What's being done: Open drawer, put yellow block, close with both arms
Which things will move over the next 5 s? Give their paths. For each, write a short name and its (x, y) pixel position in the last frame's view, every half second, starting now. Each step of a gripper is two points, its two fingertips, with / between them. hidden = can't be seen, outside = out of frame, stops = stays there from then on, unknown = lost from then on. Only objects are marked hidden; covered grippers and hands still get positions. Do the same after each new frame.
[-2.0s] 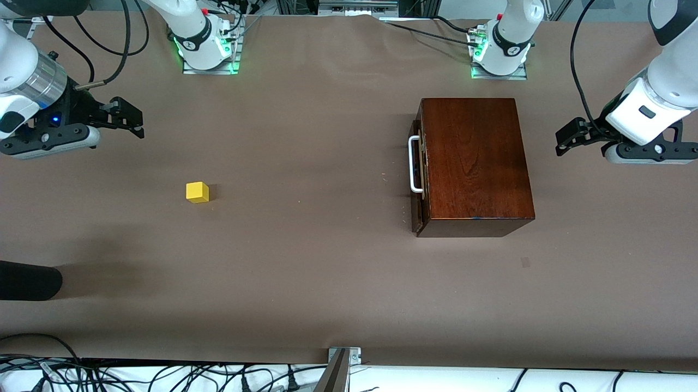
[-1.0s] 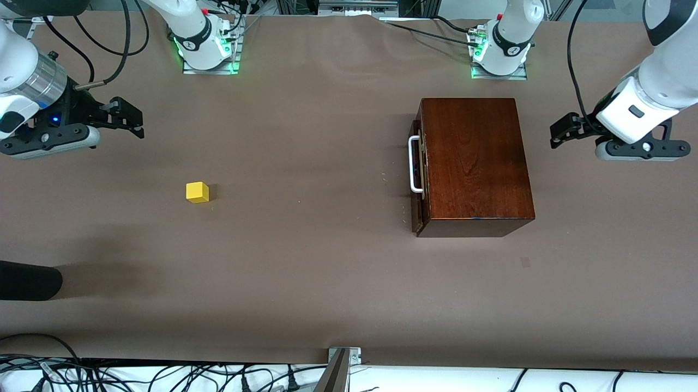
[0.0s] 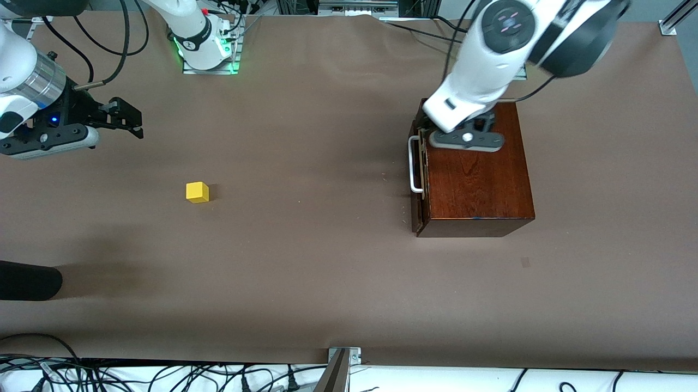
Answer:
wooden drawer with white handle: (464, 166) (464, 166) (464, 166) (464, 166) (462, 166) (458, 166) (444, 166) (430, 166) stops
robot's left gripper: (427, 132)/(465, 136) (392, 146)/(426, 147) (389, 152)/(422, 152) (387, 158)/(418, 157) (384, 160)/(414, 158) (375, 160)/(405, 158) (360, 158)/(390, 157) (343, 157)/(373, 158) (341, 157)/(372, 158) (385, 152)/(421, 152) (472, 155)/(515, 158)
robot's right gripper: (96, 145)/(140, 136) (96, 145)/(140, 136) (93, 151)/(137, 143) (90, 153)/(133, 146) (103, 162)/(145, 155) (119, 174)/(158, 167) (144, 200)/(180, 194) (165, 200)/(196, 194) (178, 192)/(207, 187) (182, 194)/(208, 190) (188, 197)/(204, 194)

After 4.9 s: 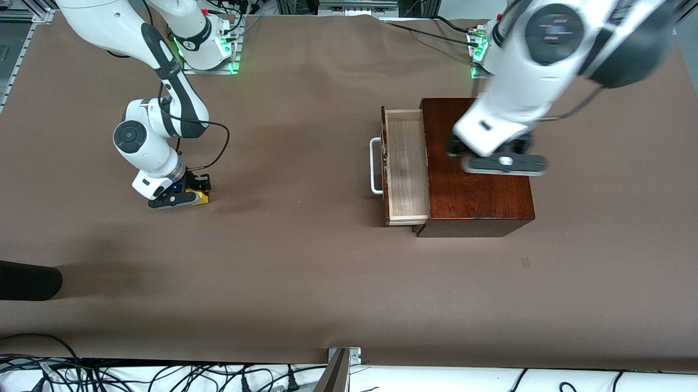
yellow block: (197, 194) (219, 190) (255, 185) (324, 166) (386, 140) (403, 138) (402, 144) stops
robot's left gripper: (458, 155)/(500, 158) (539, 152)/(583, 157) (563, 149)/(606, 151) stops
robot's right gripper: (188, 196)/(205, 193) (199, 192)/(216, 188) (235, 190)/(253, 181) (324, 167)/(338, 153) (396, 144)/(403, 128) (402, 148)/(403, 132) (403, 153)/(401, 139) (399, 157)/(397, 143) (399, 160)/(396, 141) (403, 158)/(402, 131) (344, 168)/(358, 135)

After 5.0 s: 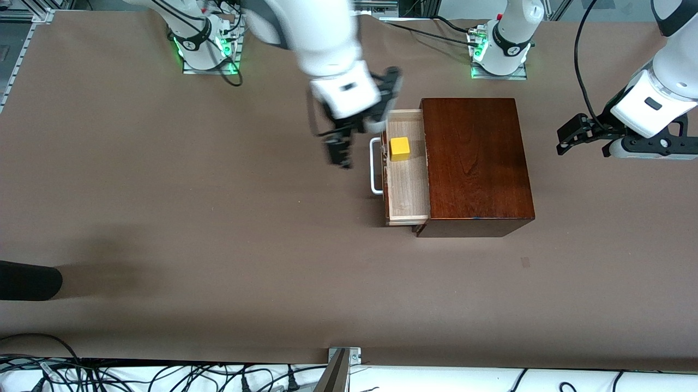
yellow block: (399, 148) (399, 148) (399, 148) (399, 148) (399, 148) (399, 148) (399, 148) (406, 149) (425, 149) hidden hidden
wooden drawer with white handle: (425, 166) (425, 166) (425, 166) (425, 166) (425, 166) (425, 166) (425, 166) (433, 166) (454, 166) (463, 166) (464, 166)
robot's left gripper: (561, 150)/(604, 152) (552, 146)/(595, 149) (534, 123)/(575, 138) (481, 118)/(501, 150) (400, 103)/(409, 138) (346, 127)/(346, 158) (354, 146)/(349, 175) (375, 146)/(371, 176) (401, 147)/(397, 177) (411, 150)/(408, 180) (414, 145)/(417, 177)
robot's right gripper: (348, 167)/(361, 134) (195, 181)/(235, 147) (117, 146)/(161, 124) (104, 150)/(146, 139) (103, 153)/(146, 143) (95, 161)/(139, 152) stops

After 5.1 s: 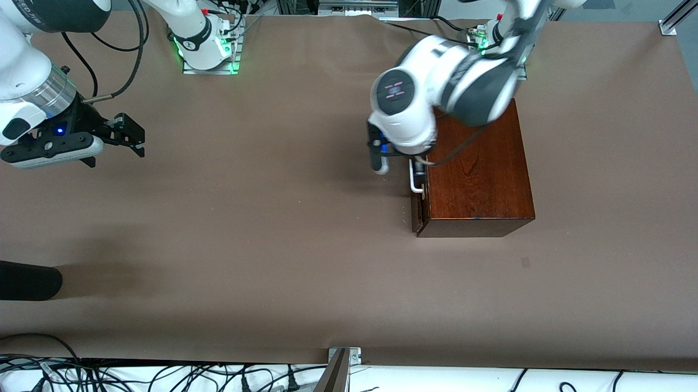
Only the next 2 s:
robot's left gripper: (419, 146)/(423, 178) (494, 160)/(516, 196) (547, 174)/(586, 205) (579, 164)/(627, 173) (578, 145)/(623, 147)

